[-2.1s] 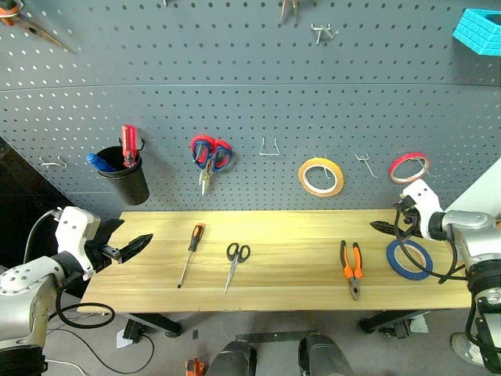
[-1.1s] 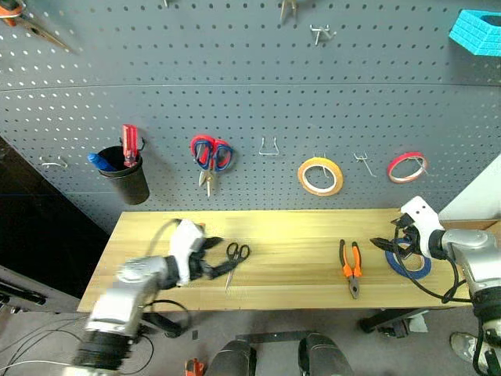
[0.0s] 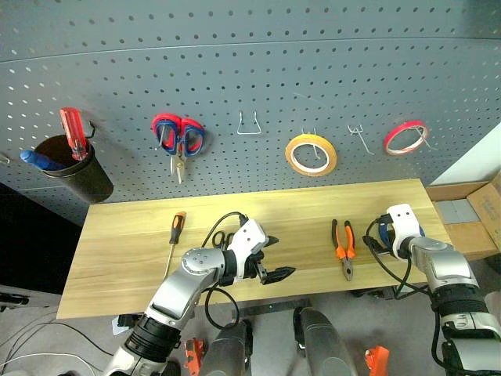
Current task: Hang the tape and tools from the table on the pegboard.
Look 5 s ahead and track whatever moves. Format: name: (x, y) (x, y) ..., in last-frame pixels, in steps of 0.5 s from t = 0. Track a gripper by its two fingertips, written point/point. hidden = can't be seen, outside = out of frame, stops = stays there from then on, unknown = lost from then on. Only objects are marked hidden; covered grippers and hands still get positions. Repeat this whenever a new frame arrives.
blue tape roll: (401, 233) (402, 232) (421, 206) (388, 151) (354, 152) (343, 146) (335, 147) (339, 150) (341, 151) (344, 151) (348, 152)
orange and black pliers: (344, 249) (345, 250) (343, 247) (334, 242) (336, 245) (337, 247) (332, 245) (336, 247) (338, 247) (324, 223) (286, 164)
orange and black screwdriver: (174, 244) (176, 242) (172, 245) (166, 248) (168, 250) hidden (169, 253) (171, 251) (173, 250) (173, 250) hidden
left gripper: (279, 240)/(296, 269) (276, 237)/(294, 265) (280, 197)/(300, 226) (279, 174)/(302, 202) (267, 166)/(295, 193) (265, 174)/(291, 200) (259, 214)/(278, 240) (248, 234)/(266, 262) (243, 226)/(264, 251) (233, 210)/(257, 231) (212, 194)/(243, 211)
right gripper: (368, 240)/(386, 226) (377, 234)/(388, 227) (393, 218)/(406, 211) (360, 171)/(374, 163) (332, 169)/(346, 161) (328, 178)/(353, 165) (334, 239)/(358, 223) (334, 243)/(354, 233) (329, 247)/(347, 239) (315, 227)/(330, 219) (277, 174)/(294, 165)

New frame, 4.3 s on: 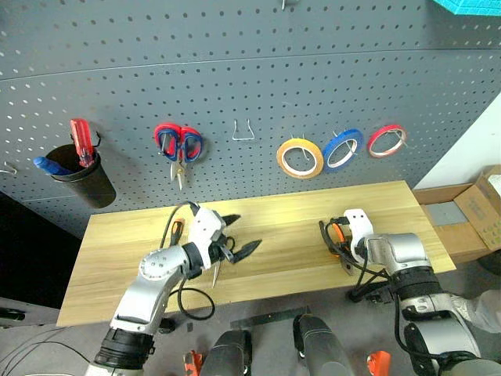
blue tape roll: (342, 150) (346, 152) (350, 153) (354, 153) (355, 154) (356, 156) (355, 156) (352, 156) (352, 157) (357, 158) (361, 159)
orange and black pliers: (339, 247) (301, 187) (263, 128) (236, 81) (247, 100) (257, 118) (260, 124) (258, 126) (259, 126) (264, 126) (268, 126)
small black-handled scissors: (220, 258) (222, 257) (224, 256) (225, 255) (227, 255) (228, 255) (227, 256) (226, 257) (221, 247) (210, 221) (199, 195)
left gripper: (241, 216)/(262, 240) (220, 200)/(249, 219) (200, 184)/(235, 198) (182, 172)/(222, 182) (183, 175)/(222, 186) (184, 179)/(222, 191) (193, 213)/(224, 222) (208, 247)/(230, 254) (212, 250)/(227, 255) (204, 226)/(215, 230) (195, 202)/(202, 205)
right gripper: (330, 248)/(344, 241) (292, 195)/(308, 187) (254, 143)/(272, 132) (227, 99)/(247, 88) (234, 106)/(261, 90) (241, 113)/(274, 93) (257, 166)/(286, 138) (256, 229)/(277, 199) (255, 247)/(272, 216) (250, 231)/(267, 197) (245, 215)/(261, 179)

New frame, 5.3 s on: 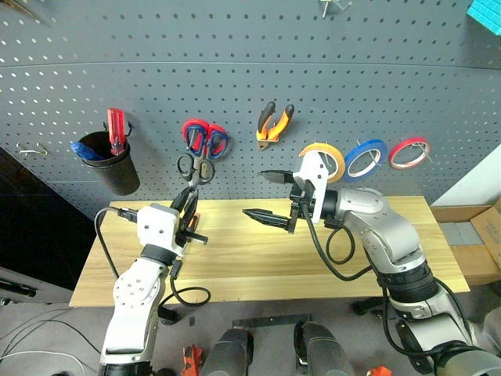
blue tape roll: (365, 160) (363, 160) (362, 160) (360, 162) (357, 163) (354, 163) (353, 162) (356, 163) (358, 164) stops
small black-handled scissors: (194, 179) (197, 170) (201, 162) (200, 160) (198, 161) (196, 161) (194, 161) (197, 161) (199, 161) stops
orange and black screwdriver: (187, 245) hidden hidden hidden hidden (183, 249) (176, 239) (159, 212) (143, 186) (119, 156) (103, 135)
left gripper: (191, 186)/(198, 190) (195, 178)/(202, 180) (198, 169)/(205, 171) (196, 166)/(207, 167) (176, 191)/(194, 191) (161, 231)/(184, 231) (167, 226)/(186, 227) (151, 199)/(166, 200) (136, 172)/(147, 174) (108, 143)/(124, 144) (86, 119)/(107, 119)
right gripper: (242, 210)/(259, 172) (237, 201)/(256, 163) (233, 192)/(253, 153) (231, 187)/(250, 148) (232, 195)/(250, 156) (235, 214)/(251, 174) (236, 222)/(250, 182) (233, 230)/(245, 188) (231, 237)/(240, 193) (227, 235)/(234, 193) (224, 233)/(231, 190)

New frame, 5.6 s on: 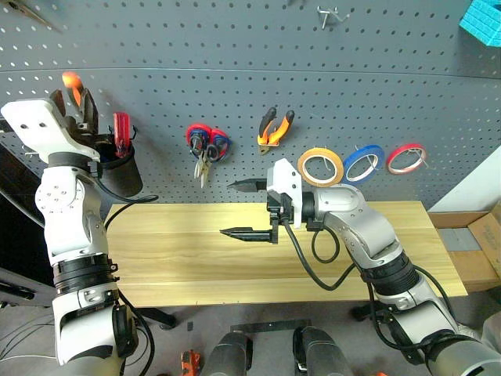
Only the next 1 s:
blue tape roll: (363, 165) (363, 167) (352, 168)
orange and black pliers: (274, 132) (273, 134) (264, 138)
orange and black screwdriver: (84, 110) (110, 141) (109, 148)
left gripper: (59, 89)/(86, 88) (99, 113)/(144, 125) (145, 185)/(178, 197)
right gripper: (220, 231)/(227, 186) (258, 196)/(271, 159) (327, 204)/(353, 182)

